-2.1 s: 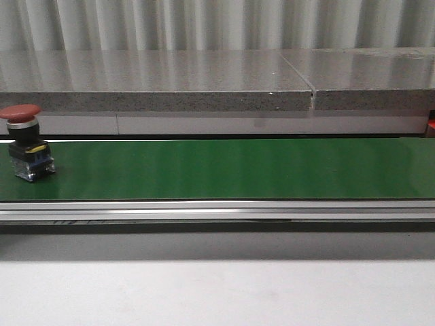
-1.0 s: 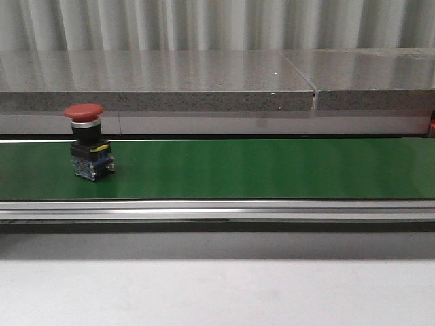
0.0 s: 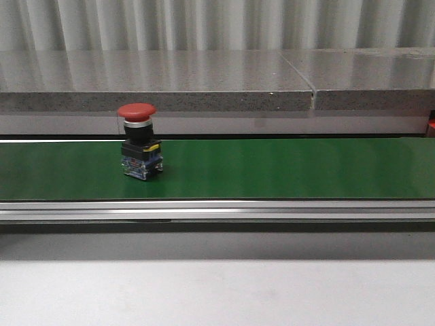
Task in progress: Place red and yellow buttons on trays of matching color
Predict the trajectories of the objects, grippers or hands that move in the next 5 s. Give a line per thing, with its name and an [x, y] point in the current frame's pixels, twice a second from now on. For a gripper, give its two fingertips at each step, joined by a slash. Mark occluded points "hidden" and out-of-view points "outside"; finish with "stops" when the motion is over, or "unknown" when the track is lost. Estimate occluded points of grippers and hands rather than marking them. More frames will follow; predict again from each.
red mushroom push button: [140, 141] [164, 141] [190, 141] [216, 141] [242, 141] [268, 141] [296, 141] [324, 140] [349, 139] [416, 67] hidden
yellow mushroom push button: hidden hidden hidden [3, 145] [15, 145] [37, 145] [63, 144] [91, 144] [118, 143] [146, 143] [171, 143]
robot's right gripper: outside outside outside outside outside outside outside [352, 102]/[394, 104] [332, 134]/[357, 135] [415, 40]/outside outside

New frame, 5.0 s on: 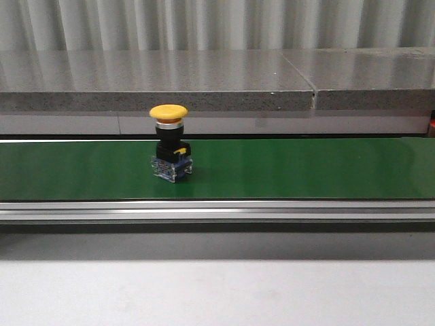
yellow mushroom push button: [171, 143] [196, 143] [221, 143] [247, 143] [275, 143] [303, 142] [332, 142] [360, 141] [386, 142] [419, 115] hidden
robot's right gripper: outside outside outside outside outside outside [408, 116]/outside [368, 123]/[405, 125] [358, 142]/[383, 142] [391, 115]/[415, 118] outside

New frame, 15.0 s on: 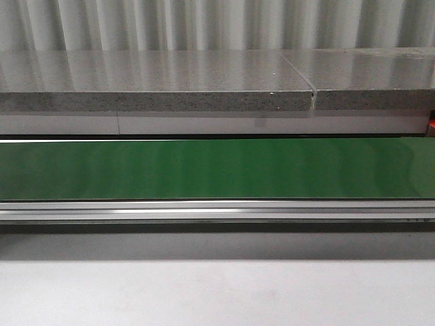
red mushroom push button: hidden hidden hidden hidden hidden [30, 145] [47, 145] [76, 145] [103, 145] [129, 144] [155, 144]

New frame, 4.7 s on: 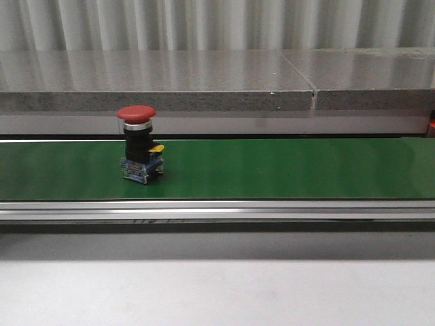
red mushroom push button: [140, 144] [165, 144] [191, 144] [216, 144] [242, 144] [268, 143] [295, 143] [321, 143] [348, 129] [374, 79] hidden
yellow mushroom push button: hidden hidden hidden hidden [11, 145] [33, 145] [59, 144] [84, 144] [109, 144] [136, 143] [162, 143]
robot's right gripper: outside outside outside outside outside outside outside [347, 116]/[390, 116] [330, 135]/[352, 135] [400, 36]/[423, 40] outside

